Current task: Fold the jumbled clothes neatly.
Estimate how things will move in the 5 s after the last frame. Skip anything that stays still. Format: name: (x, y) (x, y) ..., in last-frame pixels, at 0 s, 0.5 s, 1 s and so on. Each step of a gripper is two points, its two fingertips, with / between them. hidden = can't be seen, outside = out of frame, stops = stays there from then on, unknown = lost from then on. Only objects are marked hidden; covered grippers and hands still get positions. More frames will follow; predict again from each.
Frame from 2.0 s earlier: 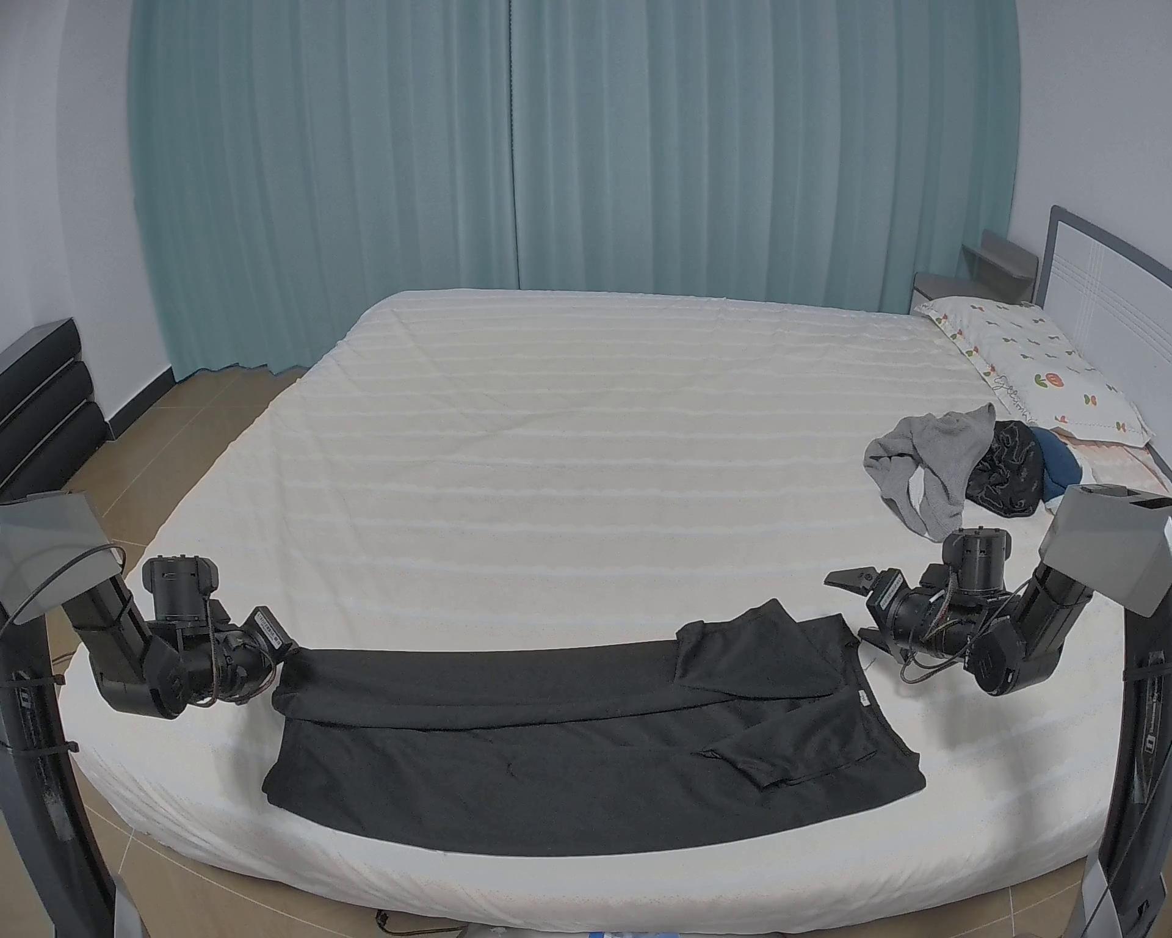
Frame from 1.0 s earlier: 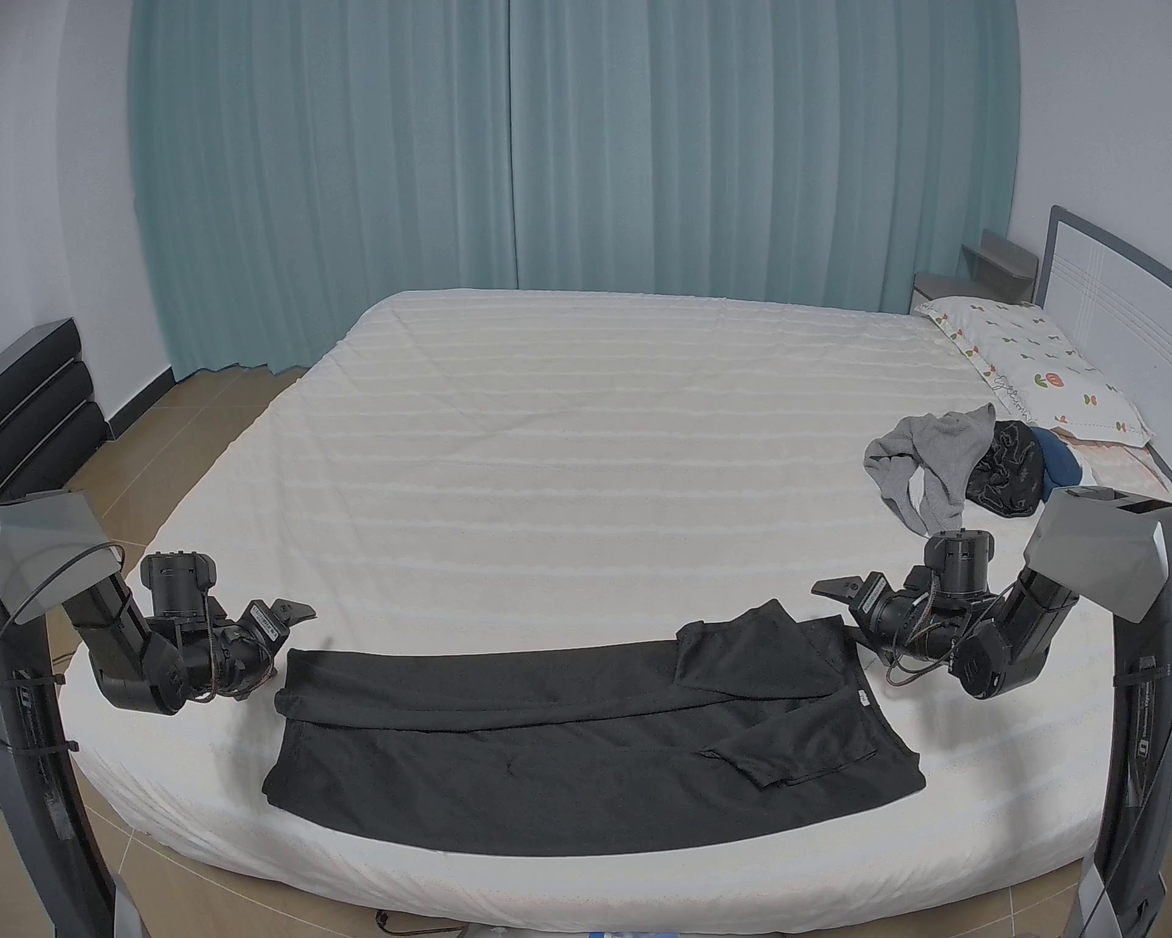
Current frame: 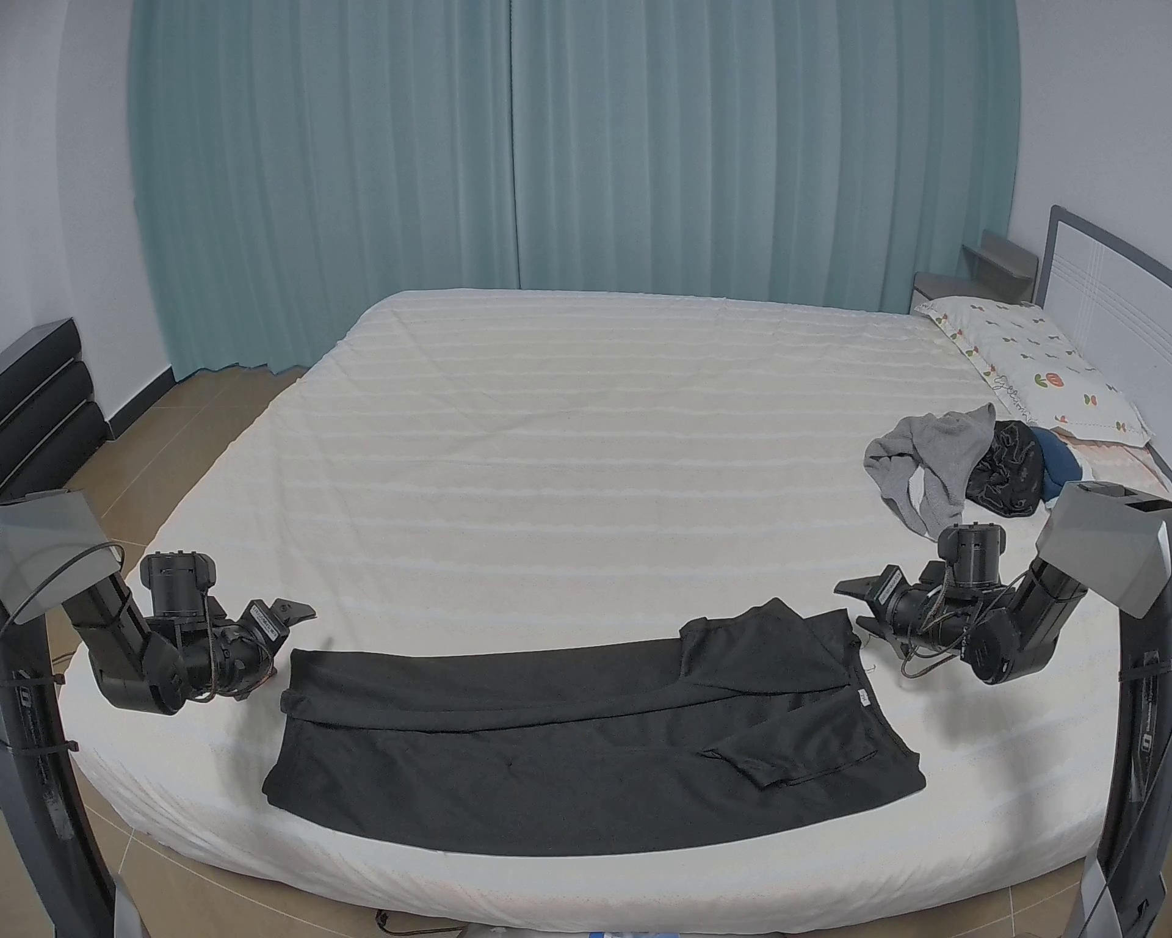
robot's left gripper: (274, 669)/(312, 616) (272, 670)/(309, 616) (272, 670)/(309, 616) (271, 670)/(309, 616) (271, 670)/(309, 616) (272, 669)/(309, 616) (271, 671)/(309, 617) (261, 700)/(304, 643) (277, 723)/(329, 675) (294, 689)/(297, 686) (292, 681)/(295, 678)
robot's right gripper: (841, 586)/(860, 616) (799, 581)/(842, 622) (774, 597)/(821, 628) (788, 623)/(811, 633) (823, 634)/(825, 635) (834, 662)/(836, 662) (832, 663)/(842, 665) (831, 614)/(880, 651) (821, 617)/(874, 667) (795, 641)/(852, 692) (790, 638)/(831, 676)

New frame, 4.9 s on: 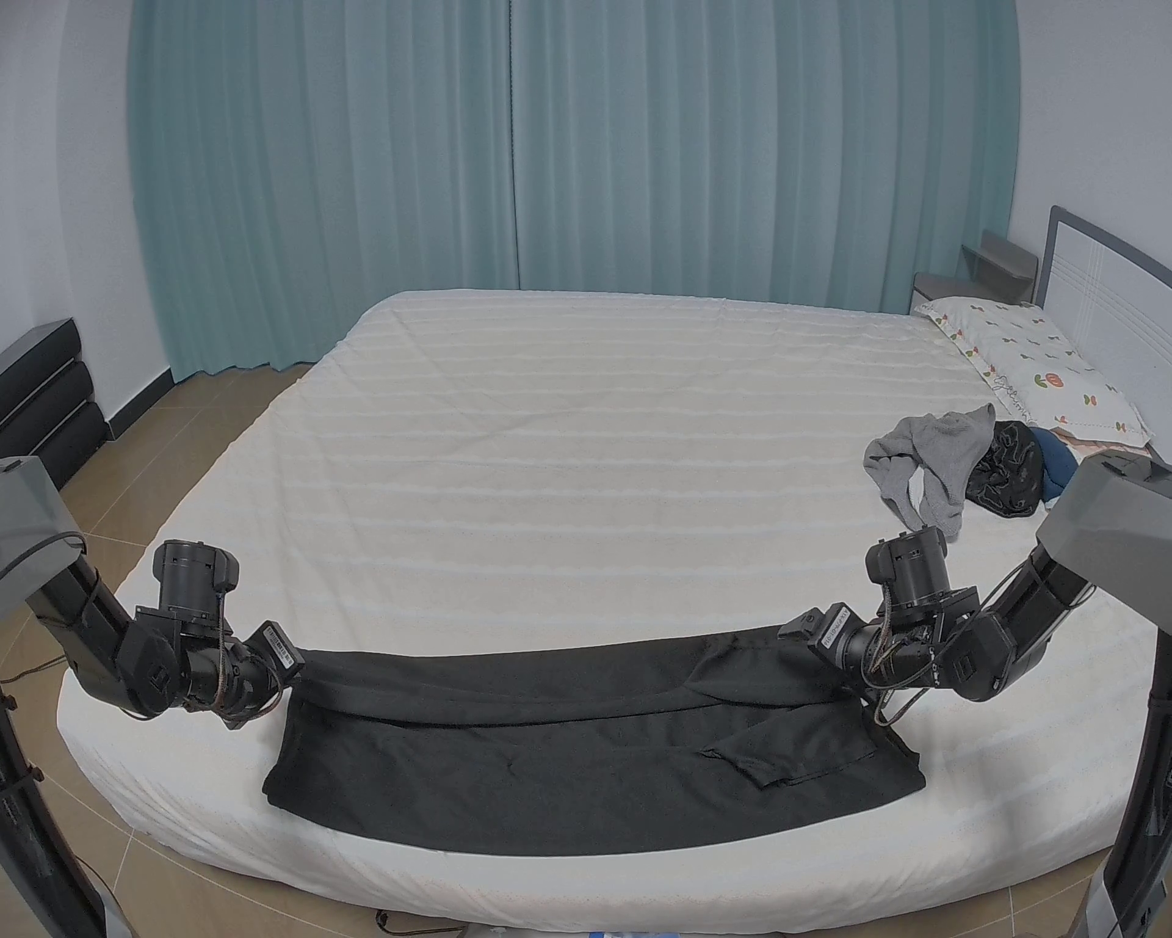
black T-shirt: (595, 738) (595, 737) (592, 715) (592, 712) (593, 728) (593, 735) (593, 735) (593, 734) (593, 733) (593, 733) (593, 721)
robot's left gripper: (292, 682)/(296, 679) (291, 673)/(294, 669) (284, 572)/(286, 568) (281, 625)/(284, 622) (294, 700)/(297, 698) (268, 708)/(325, 671) (270, 655)/(321, 605) (304, 646)/(308, 642) (294, 634)/(296, 630) (279, 653)/(308, 612) (270, 667)/(308, 608)
robot's right gripper: (785, 631)/(839, 680) (813, 657)/(816, 660) (826, 524)/(829, 527) (827, 577)/(829, 581) (827, 663)/(831, 666) (807, 626)/(860, 667) (806, 588)/(854, 634) (825, 620)/(828, 622) (839, 614)/(841, 616) (828, 597)/(856, 633) (842, 601)/(880, 658)

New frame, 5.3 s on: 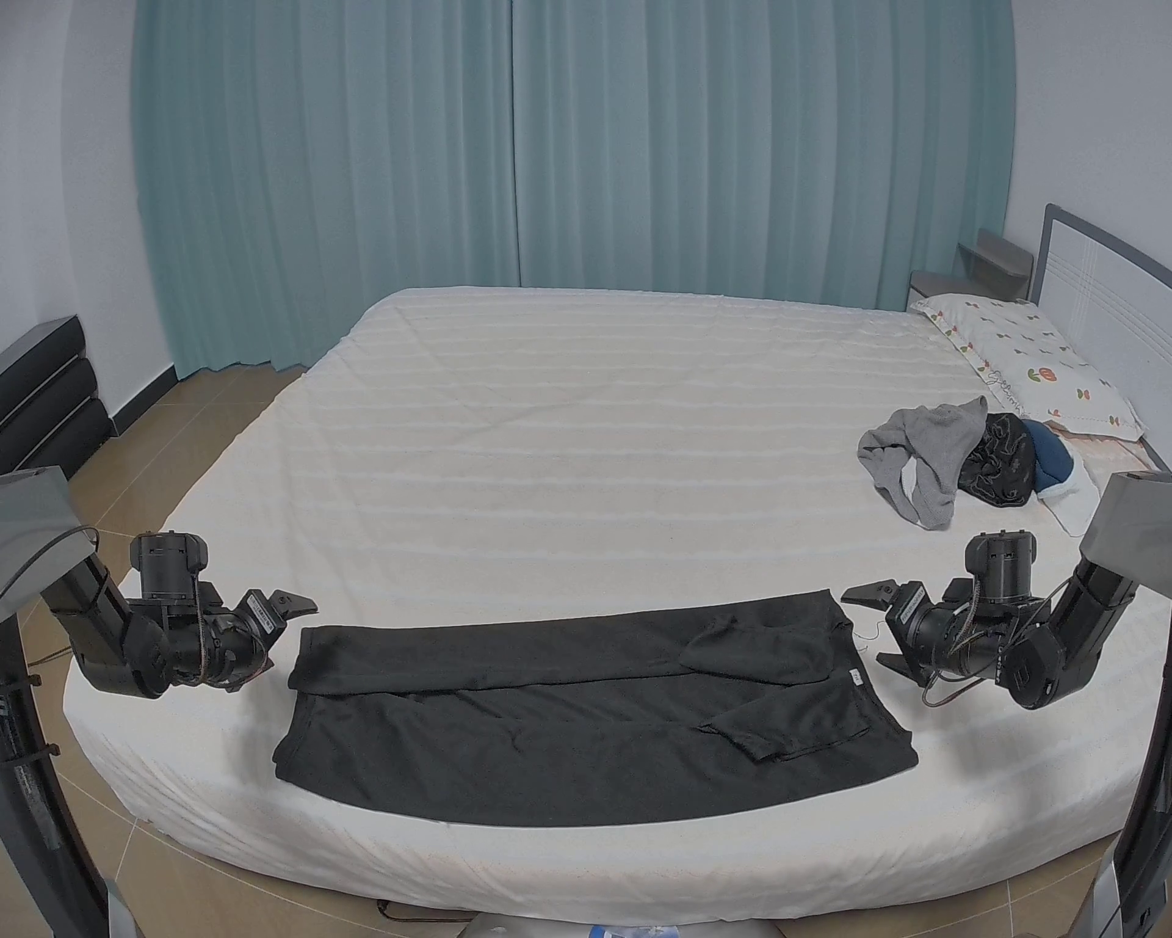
black T-shirt: (593, 709) (593, 704) (593, 703) (593, 703) (593, 703) (592, 703) (592, 698) (592, 682) (585, 678) (548, 680) (513, 680)
robot's left gripper: (272, 663)/(315, 611) (298, 667)/(350, 636) (295, 683)/(354, 664) (307, 686)/(353, 673) (322, 677)/(326, 676) (304, 664)/(308, 663) (305, 660)/(309, 659) (310, 647)/(314, 645) (339, 638)/(343, 636) (378, 621)/(383, 618) (457, 594)/(463, 592)
robot's right gripper: (846, 594)/(879, 653) (839, 607)/(873, 666) (833, 612)/(868, 670) (829, 615)/(865, 672) (830, 614)/(865, 672) (834, 610)/(868, 668) (838, 605)/(871, 664) stops

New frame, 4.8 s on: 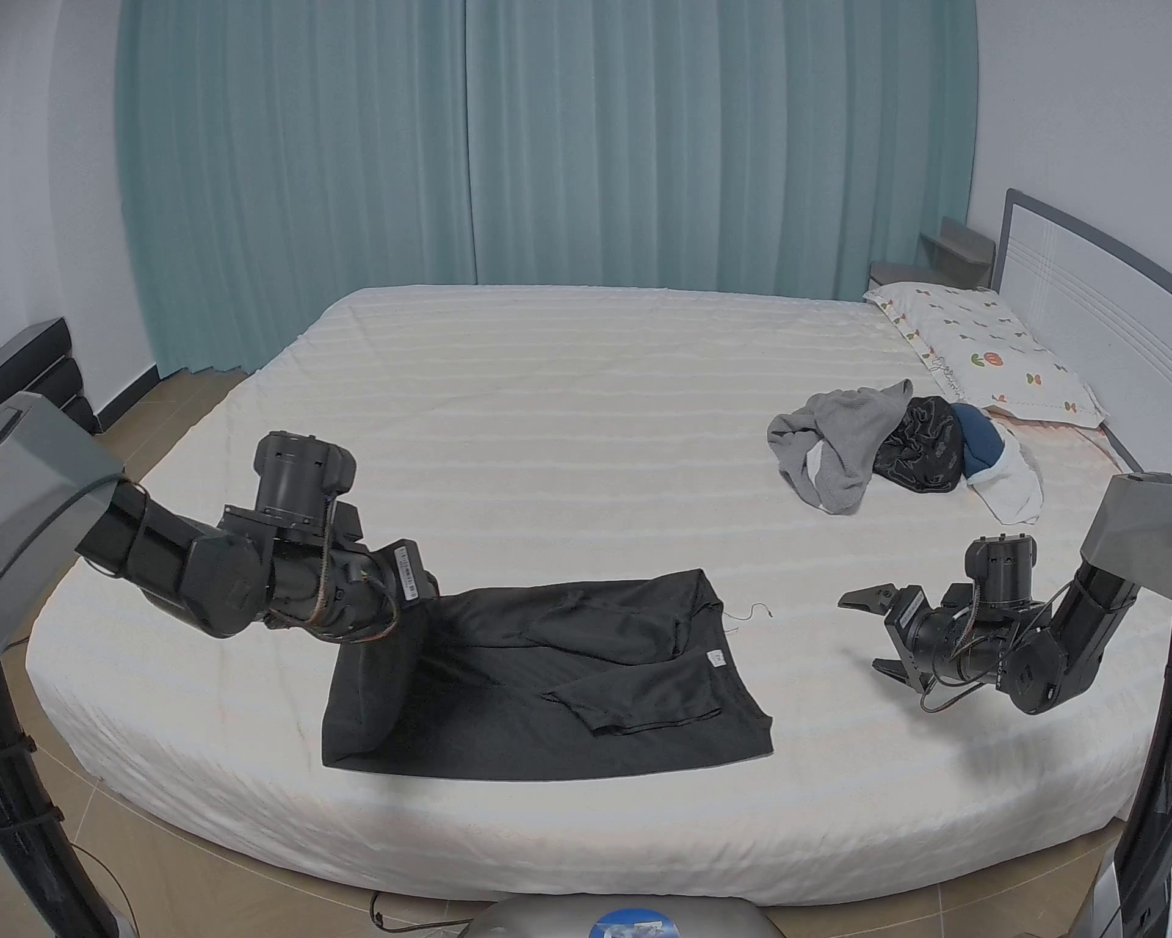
black T-shirt: (529, 680) (489, 682) (478, 687) (475, 688) (476, 687) (507, 688) (579, 690) (657, 693) (687, 695) stops
robot's left gripper: (424, 599)/(430, 596) (503, 593)/(509, 591) (548, 591)/(554, 589) (518, 608)/(605, 575) (436, 623)/(509, 570) (384, 655)/(430, 587) (367, 697)/(410, 629) (366, 695)/(408, 627) (372, 683)/(411, 612) stops
robot's right gripper: (844, 599)/(876, 659) (843, 601)/(875, 661) (839, 605)/(872, 664) (838, 608)/(871, 667) (836, 612)/(869, 670) (830, 618)/(865, 676) (812, 633)/(852, 688) (777, 639)/(831, 684) (733, 643)/(807, 670) (724, 672)/(802, 687) (800, 678)/(876, 690)

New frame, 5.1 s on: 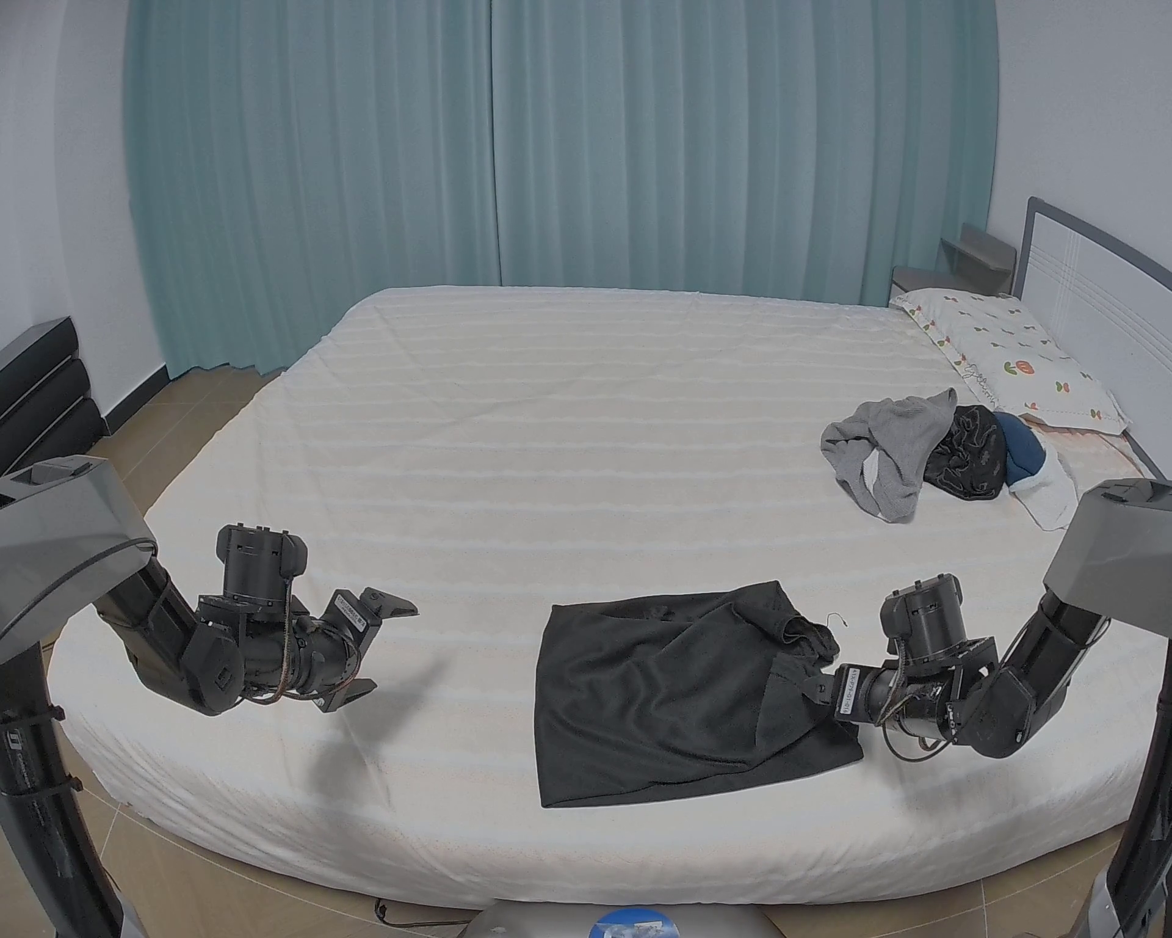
robot's right gripper: (809, 683)/(885, 693) (804, 675)/(874, 691) (774, 648)/(836, 667) (816, 679)/(820, 680) (850, 702)/(853, 702) (870, 735)/(872, 734) (845, 703)/(888, 700) (823, 703)/(835, 704) (843, 726)/(847, 725) (826, 675)/(869, 680) (743, 604)/(792, 624)

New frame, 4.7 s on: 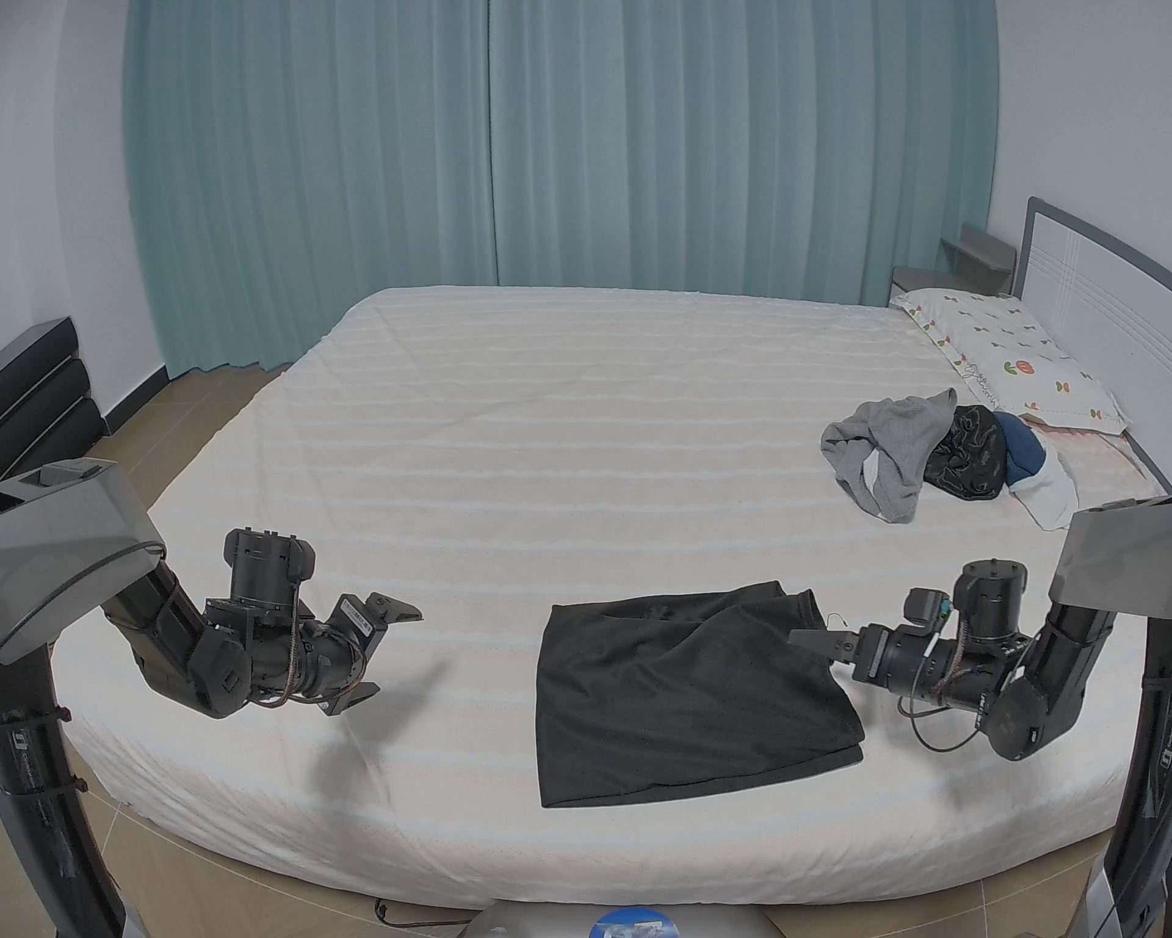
black T-shirt: (692, 696) (692, 696) (692, 696) (692, 696) (694, 696) (694, 696) (694, 696) (651, 698) (623, 703) stops
robot's left gripper: (377, 688)/(418, 619) (377, 688)/(418, 619) (377, 688)/(418, 619) (377, 688)/(418, 619) (377, 688)/(418, 619) (378, 679)/(418, 610) (401, 674)/(439, 601) (432, 669)/(477, 599) (451, 653)/(510, 601) (480, 631)/(485, 627) (471, 621)/(474, 618)
robot's right gripper: (795, 634)/(839, 650) (732, 589)/(782, 610) (777, 563)/(816, 598) (788, 581)/(813, 606) (815, 582)/(817, 585) (805, 572)/(830, 600) (815, 585)/(850, 627) (802, 617)/(840, 657) (789, 633)/(829, 672) (773, 612)/(813, 649) (739, 589)/(781, 624)

